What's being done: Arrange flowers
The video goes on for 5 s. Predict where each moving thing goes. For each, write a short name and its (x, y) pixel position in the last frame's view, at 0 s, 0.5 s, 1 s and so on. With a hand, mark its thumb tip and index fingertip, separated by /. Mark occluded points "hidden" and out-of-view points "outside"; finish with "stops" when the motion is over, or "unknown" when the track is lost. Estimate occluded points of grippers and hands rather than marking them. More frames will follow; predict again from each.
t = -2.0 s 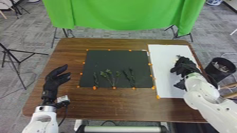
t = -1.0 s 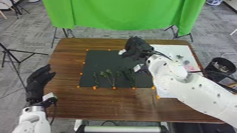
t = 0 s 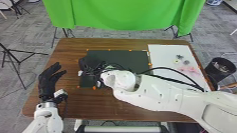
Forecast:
white flower: (81, 73) (86, 75) (87, 76) (86, 76) (86, 76) (92, 78) stops
right hand: (82, 75)/(81, 70) (87, 77)/(84, 72) (87, 78)/(84, 73) (87, 78)/(84, 73) (88, 77)/(85, 72) (91, 77)/(86, 71) (92, 67)/(91, 56) (113, 49)/(116, 32) (151, 58)/(158, 49) (172, 66)/(180, 60) (180, 73)/(184, 68)

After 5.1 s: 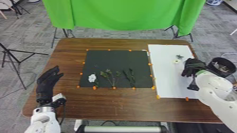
small pink flower: hidden hidden (127, 48) (105, 60) (89, 69) (93, 67) stops
left hand: (63, 74)/(58, 66) (63, 75)/(58, 66) (62, 74)/(56, 66) (65, 71)/(59, 63) (67, 69)/(61, 60) (68, 68)/(61, 60) (68, 67)/(61, 59) (68, 68)/(61, 60) (68, 69)/(61, 61) (68, 71)/(62, 63) (66, 72)/(61, 64)
right hand: (182, 75)/(184, 70) (164, 65)/(167, 61) (124, 50)/(128, 45) (104, 62)/(106, 57) (89, 72)/(90, 66) (93, 70)/(93, 64) (95, 71)/(95, 66) (95, 71)/(95, 64) (95, 66)/(95, 57) (118, 48)/(121, 38) (167, 32)/(176, 24)

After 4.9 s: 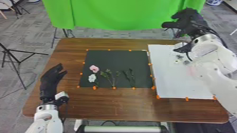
large pink flower: (192, 70) (192, 70) (192, 70) (189, 71) (188, 71) (188, 72) (186, 72) (174, 67) (153, 59) (123, 57) (101, 64)
right hand: (162, 25)/(171, 17) (184, 56)/(196, 51) (186, 68)/(196, 65) (187, 76)/(193, 71) (186, 63)/(193, 59) (184, 62)/(194, 58) (183, 72)/(192, 68) (175, 72)/(180, 67) (154, 64)/(159, 58) (125, 61)/(129, 55) (103, 69)/(107, 62)

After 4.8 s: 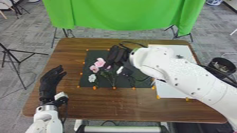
small pink flower: (94, 69) (94, 69) (95, 69) (97, 68) (98, 66) stops
large pink flower: (101, 63) (100, 65) (100, 67) (101, 69) (102, 72) stops
pale yellow flower: hidden hidden (177, 62) (177, 62) (177, 62) (177, 62) (177, 62) (177, 62) (177, 62) (174, 61) (150, 52)
right hand: (104, 68)/(107, 61) (102, 70)/(105, 64) (101, 72)/(104, 66) (104, 72)/(106, 66) (111, 71)/(114, 63) (137, 64)/(142, 57) (162, 56)/(170, 50) (170, 61)/(178, 54) (171, 66)/(177, 59) (170, 63)/(174, 59) (148, 54)/(152, 50)

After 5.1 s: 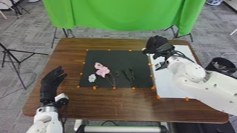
pale yellow flower: (145, 50) (121, 63) (114, 70) (114, 71) (115, 70) (115, 70) (116, 70) stops
right hand: (143, 52)/(146, 48) (119, 65)/(123, 61) (112, 71)/(115, 67) (111, 71)/(114, 67) (110, 69)/(114, 64) (108, 66)/(114, 61) (123, 60)/(131, 54) (142, 52)/(152, 46) (162, 45)/(172, 38) (170, 49)/(179, 43) (176, 56)/(182, 50)

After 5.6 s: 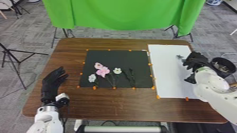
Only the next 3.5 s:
blue-gray round flower: (185, 61) (150, 58) (126, 62) (121, 65) (124, 66) (127, 67) stops
right hand: (183, 65)/(186, 60) (149, 62)/(152, 57) (127, 65)/(128, 60) (122, 68)/(124, 63) (125, 69)/(127, 64) (128, 70)/(130, 65) (128, 70)/(130, 63) (131, 58)/(133, 51)

